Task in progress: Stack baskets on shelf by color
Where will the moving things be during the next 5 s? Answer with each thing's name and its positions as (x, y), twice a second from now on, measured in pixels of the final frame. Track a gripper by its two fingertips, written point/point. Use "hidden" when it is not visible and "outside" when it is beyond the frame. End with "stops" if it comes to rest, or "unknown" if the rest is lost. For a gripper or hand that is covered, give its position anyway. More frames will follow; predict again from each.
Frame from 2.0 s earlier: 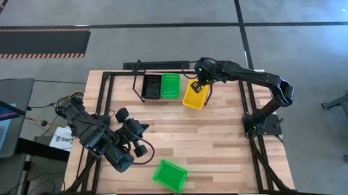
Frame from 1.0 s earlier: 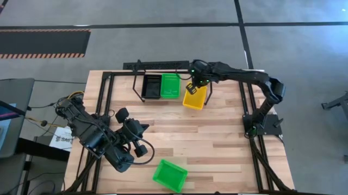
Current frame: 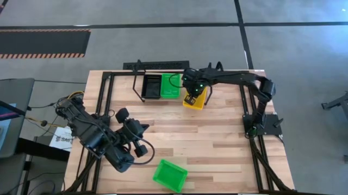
yellow basket: (195, 96) (192, 94) (189, 93) (192, 90) (193, 88) stops
robot's left gripper: (148, 125)/(148, 125) (149, 125)/(149, 125) (149, 124)/(149, 124) (149, 124)/(149, 124) (150, 121)/(150, 121) (150, 120)/(150, 120) (151, 120)/(151, 120) (141, 133)/(141, 133) (150, 139)/(150, 139) (156, 150)/(159, 151) (157, 162)/(159, 163)
robot's right gripper: (191, 96)/(191, 96) (183, 91)/(183, 91) (189, 90)/(189, 90) (195, 84)/(195, 84) (194, 83)/(194, 83) (190, 83)/(190, 83) (197, 80)/(197, 80) (220, 95)/(220, 95) (226, 114)/(226, 114) (236, 119)/(236, 119) (243, 119)/(243, 119)

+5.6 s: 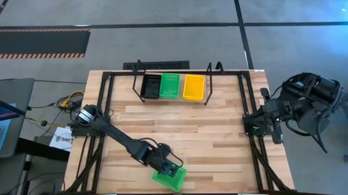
green basket: (169, 175) (169, 175) (169, 175) (169, 175) (170, 175) (170, 175) (170, 175) (170, 175) (170, 174) (172, 158) (163, 98)
robot's left gripper: (168, 166)/(170, 167) (158, 157)/(160, 158) (157, 156)/(158, 157) (155, 159)/(157, 160) (157, 166)/(159, 167) (158, 165)/(160, 167) (156, 163)/(163, 167) (157, 162)/(164, 167) (159, 167)/(163, 170) (165, 148)/(165, 148) (161, 81)/(161, 81)
robot's right gripper: (244, 119)/(244, 119) (244, 119)/(244, 119) (242, 121)/(242, 121) (242, 121)/(242, 121) (242, 122)/(242, 122) (243, 122)/(243, 122) (243, 122)/(243, 122) (243, 122)/(243, 122) (243, 123)/(243, 122) (242, 122)/(242, 122) (235, 108)/(235, 108)

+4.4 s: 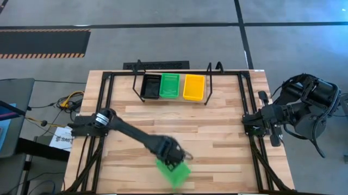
green basket: (173, 170) (165, 110) (163, 85) (166, 84) (168, 84) (169, 83) (169, 81) (169, 82) (168, 82) stops
robot's left gripper: (165, 158)/(165, 158) (166, 91)/(166, 91) (158, 71)/(158, 71) (165, 79)/(165, 79) (171, 76)/(171, 76) (170, 71)/(170, 71) (170, 70)/(170, 70) (171, 72)/(171, 72) (170, 73)/(170, 73) (168, 74)/(168, 74) (170, 75)/(170, 75)
robot's right gripper: (243, 122)/(243, 122) (238, 111)/(238, 111) (218, 107)/(218, 106) (210, 109)/(210, 109) stops

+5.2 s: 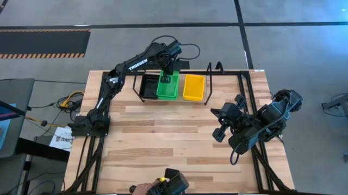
robot's left gripper: (172, 74)/(172, 74) (170, 71)/(170, 74) (167, 79)/(167, 79) (162, 86)/(162, 86) (134, 102)/(134, 102) (125, 119)/(125, 119) stops
robot's right gripper: (211, 109)/(211, 109) (211, 109)/(211, 109) (213, 108)/(213, 108) (218, 100)/(218, 100) (231, 88)/(231, 88) (215, 95)/(215, 94) (160, 114)/(160, 114) (171, 88)/(171, 87) (172, 94)/(172, 94) (175, 89)/(175, 89) (176, 87)/(176, 87)

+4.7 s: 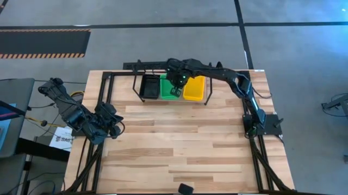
robot's right gripper: (176, 87)/(176, 87) (174, 90)/(174, 90) (166, 94)/(166, 94) (168, 84)/(168, 84) (174, 78)/(174, 78) (175, 81)/(175, 81) (160, 86)/(160, 86) (157, 84)/(157, 84) (173, 89)/(173, 89) (165, 93)/(165, 93) (161, 90)/(161, 90)

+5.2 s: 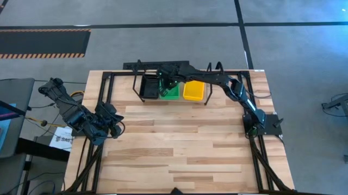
robot's left gripper: (124, 117)/(124, 117) (124, 117)/(124, 117) (124, 118)/(124, 118) (124, 117)/(124, 117) (124, 117)/(124, 117) (123, 124)/(123, 124) (128, 133)/(128, 133) (130, 119)/(130, 119) (138, 114)/(138, 114) (142, 115)/(142, 115) (136, 118)/(136, 118)
robot's right gripper: (165, 86)/(165, 86) (169, 83)/(169, 83) (177, 79)/(177, 79) (172, 88)/(172, 88) (166, 91)/(166, 91) (181, 82)/(181, 82) (211, 98)/(211, 98) (237, 114)/(237, 114) (243, 105)/(243, 105) (245, 121)/(245, 121) (250, 116)/(250, 116)

